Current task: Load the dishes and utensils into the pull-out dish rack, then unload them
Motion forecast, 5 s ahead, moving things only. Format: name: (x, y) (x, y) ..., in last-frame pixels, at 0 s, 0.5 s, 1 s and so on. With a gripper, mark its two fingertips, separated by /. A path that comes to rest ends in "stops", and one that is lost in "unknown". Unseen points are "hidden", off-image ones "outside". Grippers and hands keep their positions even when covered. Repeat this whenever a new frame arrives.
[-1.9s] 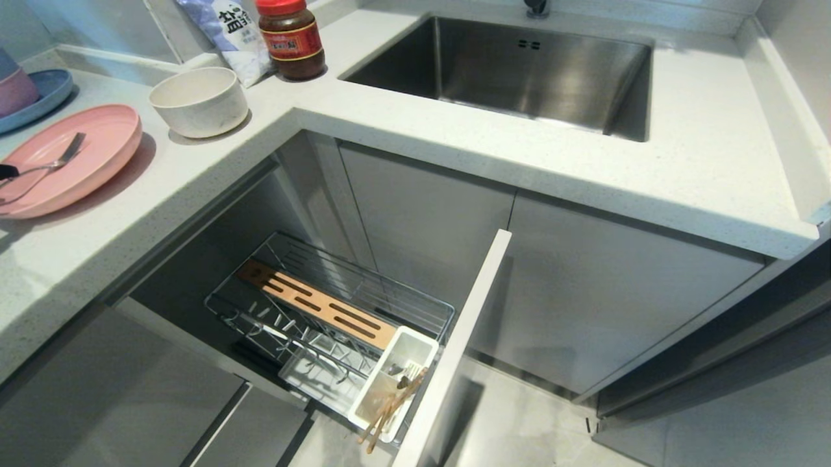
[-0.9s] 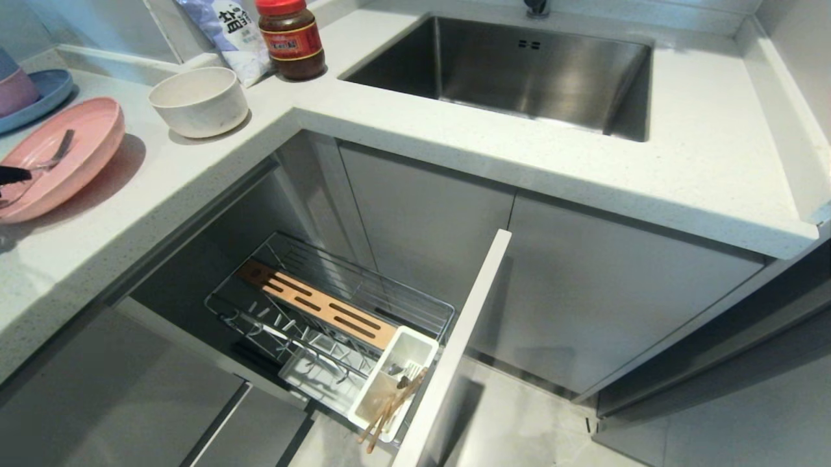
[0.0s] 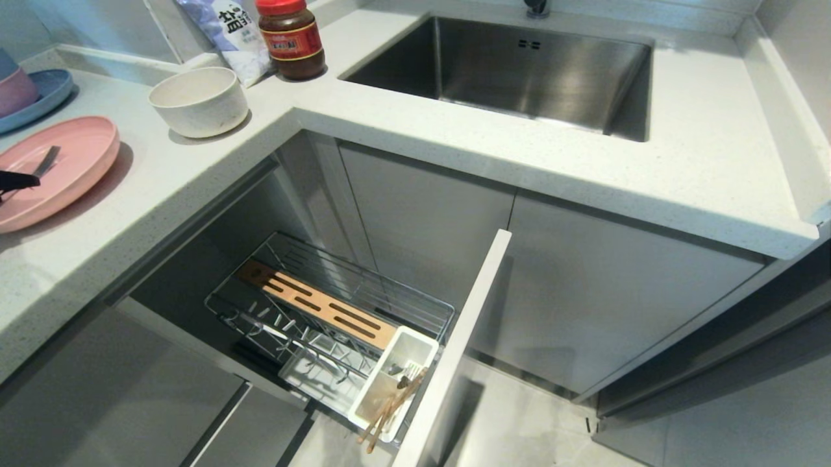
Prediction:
metal fork: (19, 182) (18, 182) (22, 184) (19, 177) (16, 170) (38, 121) (115, 125) (223, 214) (286, 302) (336, 362) (367, 371)
robot's left gripper: outside/(41, 188) outside/(43, 191) (5, 205)/(33, 198) (19, 203)/(21, 202) (12, 191)/(14, 191) (30, 133)/(32, 131) (114, 125)/(115, 121) (241, 252)/(243, 250) (294, 342)/(296, 342) (328, 364)/(332, 363) (361, 375)/(364, 374)

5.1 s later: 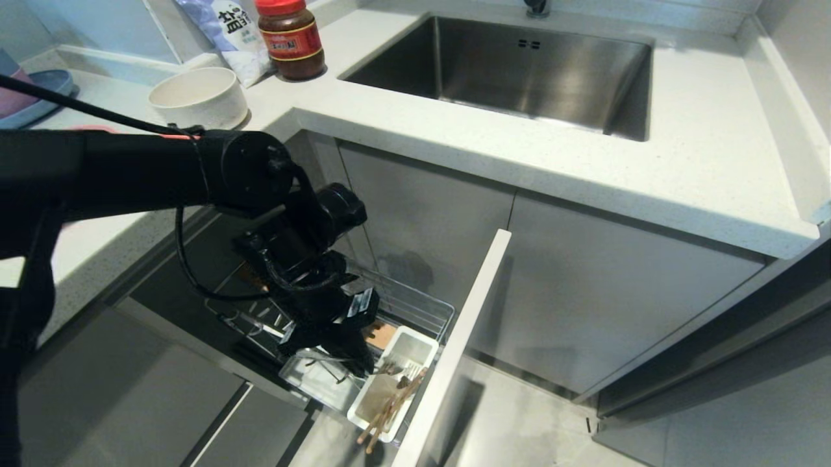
metal fork: (374, 371) (387, 377) (395, 378) (399, 383) (397, 388) stops
robot's left gripper: (368, 374)/(371, 373) (381, 383)/(384, 382) (394, 379)/(397, 378) (399, 382)/(401, 381) (383, 386)/(410, 375) (369, 380)/(420, 359) (356, 340)/(393, 324) (320, 265)/(321, 265) (169, 145)/(170, 144) (71, 37)/(72, 36) (114, 56)/(115, 55)

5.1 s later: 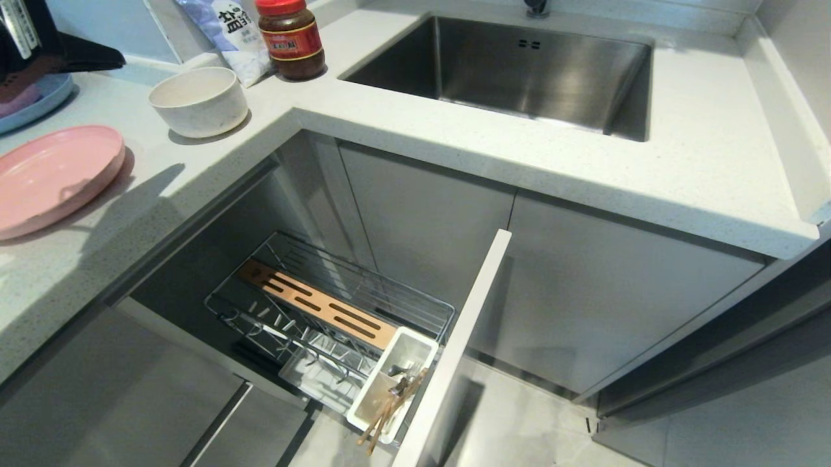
white bowl: (199, 102) (199, 102) (199, 102) (199, 102) (199, 102) (199, 102) (193, 100) (194, 101) (197, 103) (194, 105) (178, 92)
robot's left gripper: (130, 63)/(132, 63) (151, 74)/(152, 74) (156, 83)/(157, 83) (174, 89)/(176, 89) (179, 82)/(214, 70) (199, 95)/(245, 80) (213, 105)/(261, 91) (215, 106)/(265, 92) (228, 104)/(251, 98) (238, 101)/(240, 100) (214, 72)/(215, 71)

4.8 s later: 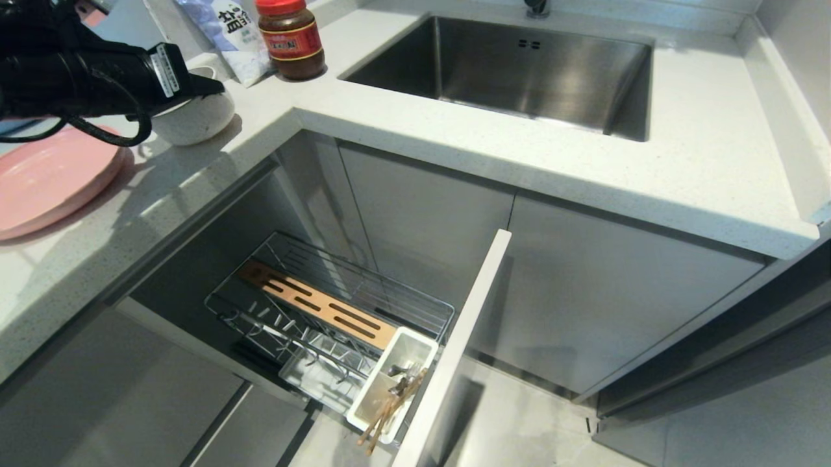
white bowl: (190, 106) (163, 73) (158, 61) (206, 189) (254, 237) (294, 223) (325, 201) (346, 224) (356, 243) (356, 272) (355, 280)
robot's left gripper: (228, 92)/(229, 92) (182, 22)/(183, 21) outside (230, 121)/(231, 120) (275, 219)/(276, 218) (314, 174)/(315, 172) (314, 146)/(315, 144) (342, 185)/(342, 184) (342, 205)/(342, 204) (343, 240)/(343, 238) (339, 247)/(339, 245)

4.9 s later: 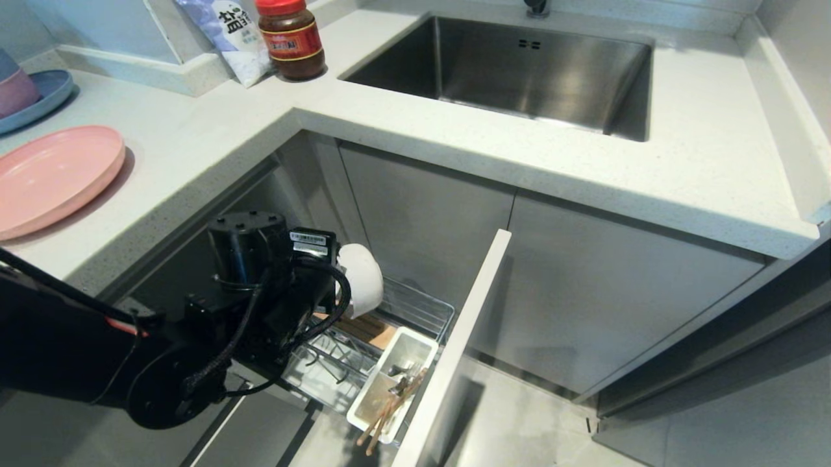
white bowl: (355, 280) (357, 280) (360, 292) (361, 289) (363, 287) (361, 286) (360, 287) (353, 292) (342, 299) (337, 291) (333, 269)
robot's left gripper: (340, 247)/(340, 246) (338, 249)/(338, 247) (344, 261)/(344, 260) (345, 259)/(345, 258) (349, 262)/(349, 261) (343, 259)/(343, 258) (342, 263)/(342, 262) (340, 263)/(340, 262) (325, 264)/(325, 263) (321, 257)/(321, 256) (311, 238)/(311, 236)

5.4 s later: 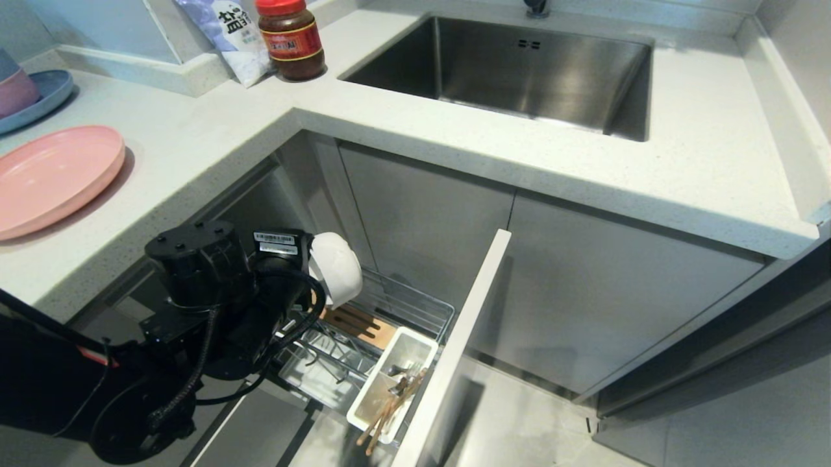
white bowl: (334, 270) (334, 270) (334, 271) (333, 271) (335, 272) (340, 273) (346, 278) (350, 282) (355, 287) (356, 291) (357, 294)
robot's left gripper: (312, 238)/(312, 237) (309, 237)/(309, 236) (303, 239)/(303, 238) (309, 241)/(309, 240) (313, 242)/(313, 241) (319, 245)/(319, 244) (327, 254)/(327, 253) (335, 262)/(335, 262) (338, 262)/(338, 261) (338, 275)/(337, 274) (335, 275)/(335, 274)

